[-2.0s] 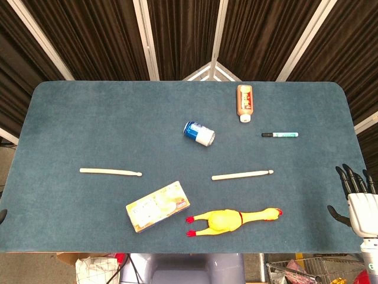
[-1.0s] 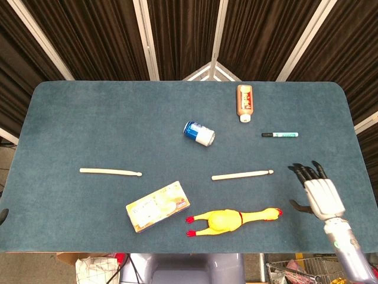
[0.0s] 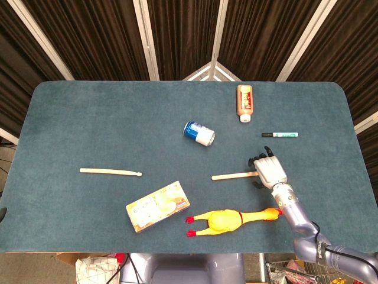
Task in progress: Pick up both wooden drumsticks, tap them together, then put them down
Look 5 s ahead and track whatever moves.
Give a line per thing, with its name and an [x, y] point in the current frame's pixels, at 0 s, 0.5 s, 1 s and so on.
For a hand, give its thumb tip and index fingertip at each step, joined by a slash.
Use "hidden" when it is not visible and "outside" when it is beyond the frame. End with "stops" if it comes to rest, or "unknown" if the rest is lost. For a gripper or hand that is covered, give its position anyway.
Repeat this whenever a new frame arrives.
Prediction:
left hand: [5, 209]/[0, 172] [8, 209]/[0, 172] [7, 208]/[0, 172] [8, 208]/[0, 172] [10, 208]/[0, 171] [10, 208]/[0, 171] [11, 208]/[0, 170] [11, 208]/[1, 170] [12, 208]/[2, 171] [12, 208]/[2, 171] [15, 208]/[7, 170]
right hand: [253, 183]/[249, 165] [247, 182]/[245, 169] [246, 180]/[242, 170] [245, 180]/[241, 171] [243, 180]/[240, 171] [242, 179]/[238, 170] [242, 178]/[238, 170] stops

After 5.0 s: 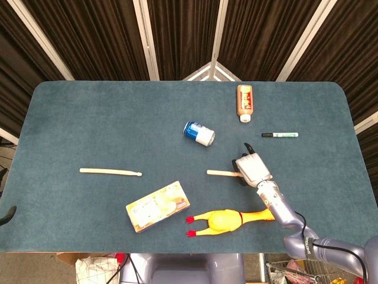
wooden drumstick: [239, 175] [243, 157] [248, 143] [252, 140] [256, 137] [261, 137] [265, 137] stops
left hand: [15, 208]/[7, 170] [24, 191]/[23, 157] [57, 180]/[60, 157] [83, 175]/[86, 160] [99, 172]/[100, 160] [105, 177]/[106, 168] [105, 179]/[106, 170] [105, 179]/[106, 172] [101, 180]/[102, 172] stops
right hand: [239, 178]/[236, 171] [241, 162]/[242, 154] [247, 147]/[249, 140] [251, 144]/[252, 136] [255, 141]/[258, 134] [260, 141]/[263, 134] [264, 141]/[266, 134] stops

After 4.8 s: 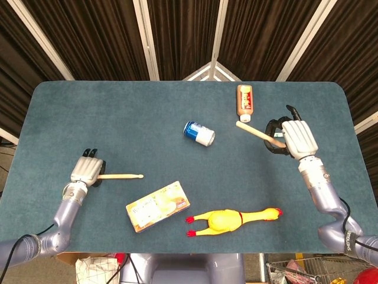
wooden drumstick: [113, 176] [113, 176] [112, 176] [112, 174] [115, 168] [122, 159] [135, 149] [151, 146] [159, 148] [165, 151] [171, 152]
wooden drumstick: [266, 137] [267, 137] [266, 137] [266, 137] [265, 136] [261, 135] [252, 132] [232, 128] [215, 128] [206, 135] [203, 139]
left hand: [102, 180]/[103, 173] [102, 180]/[103, 173] [101, 179]/[103, 172] [101, 178]/[103, 170] [103, 173]/[103, 166] [110, 165]/[108, 158] [121, 156]/[119, 149] [138, 154]/[136, 147] [146, 155]/[144, 149] [152, 158]/[150, 152] [158, 159]/[155, 153]
right hand: [265, 141]/[268, 134] [265, 140]/[268, 134] [265, 141]/[267, 134] [265, 141]/[267, 134] [264, 140]/[266, 133] [260, 139]/[263, 132] [251, 136]/[254, 129] [231, 132]/[234, 125] [215, 132]/[217, 125] [206, 139]/[208, 132] [205, 144]/[206, 136]

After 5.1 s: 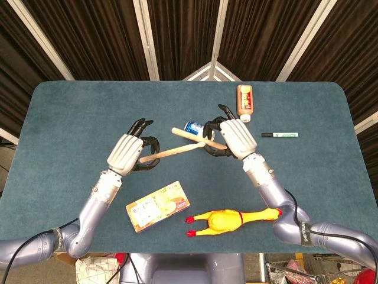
wooden drumstick: [172, 152] [177, 154] [177, 151] [178, 153] [177, 153] [172, 154] [125, 152] [116, 156] [113, 160] [118, 166] [119, 166]
wooden drumstick: [203, 140] [200, 144] [200, 145] [201, 146] [198, 149] [206, 143] [233, 137] [234, 142] [237, 145] [243, 144] [245, 144]
left hand: [159, 159]/[156, 153] [164, 160]/[161, 154] [164, 158]/[161, 152] [165, 160]/[162, 154] [165, 159]/[162, 153] [159, 160]/[157, 154] [111, 158]/[109, 152] [103, 161]/[103, 154] [101, 164]/[102, 156] [105, 165]/[109, 158] [103, 165]/[106, 157]
right hand: [205, 146]/[205, 137] [203, 149]/[202, 140] [201, 149]/[203, 141] [202, 150]/[203, 142] [201, 152]/[202, 144] [208, 147]/[209, 140] [233, 141]/[235, 134] [234, 146]/[236, 139] [237, 148]/[238, 141] [242, 148]/[244, 140] [244, 147]/[246, 140]

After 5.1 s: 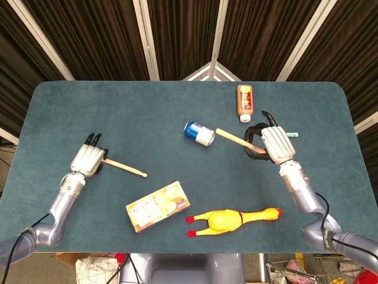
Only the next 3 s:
wooden drumstick: [245, 144] [246, 149] [240, 164] [240, 165] [243, 161] [245, 165] [246, 166]
left hand: [102, 165]/[105, 157] [109, 166]/[115, 140] [86, 147]/[85, 114] [70, 143]/[67, 109] [70, 146]/[67, 112] [71, 159]/[68, 120] [51, 185]/[45, 145]
right hand: [244, 147]/[246, 140] [246, 153]/[247, 145] [240, 167]/[239, 160] [239, 169]/[237, 161] [243, 164]/[241, 153] [250, 162]/[247, 134] [279, 176]/[281, 139]

